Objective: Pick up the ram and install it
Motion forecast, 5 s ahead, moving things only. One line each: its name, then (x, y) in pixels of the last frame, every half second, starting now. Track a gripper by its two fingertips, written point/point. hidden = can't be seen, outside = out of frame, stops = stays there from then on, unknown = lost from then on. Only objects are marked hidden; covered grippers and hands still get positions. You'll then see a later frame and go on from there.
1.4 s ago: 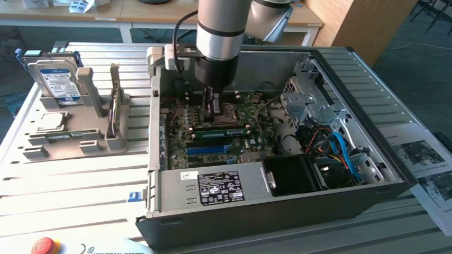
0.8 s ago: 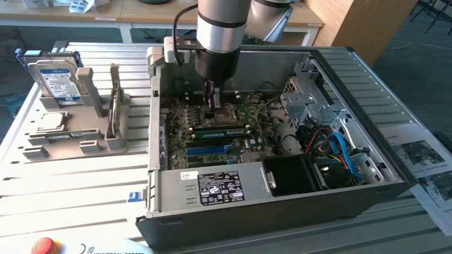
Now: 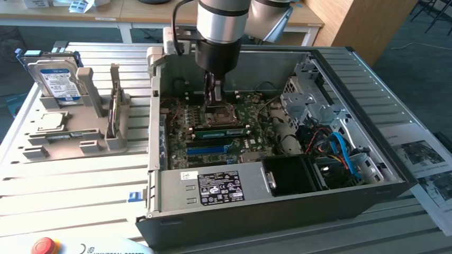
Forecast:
gripper: (209, 112)/(209, 112) (209, 108)/(209, 108) (209, 105)/(209, 105) (210, 102)/(210, 102) (210, 99)/(210, 99) (210, 97)/(210, 98) (210, 97)/(210, 97) (215, 97)/(215, 97) (221, 97)/(221, 97) (227, 97)/(227, 97) (234, 96)/(234, 96)

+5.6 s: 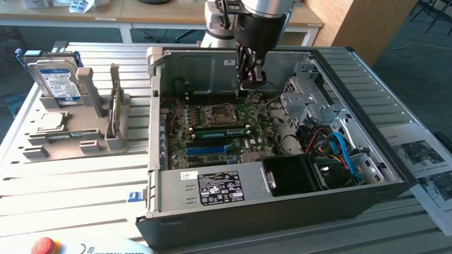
gripper: (241, 96)/(241, 96) (244, 96)/(244, 96) (244, 96)/(244, 96) (244, 92)/(244, 93) (245, 87)/(246, 87) stops

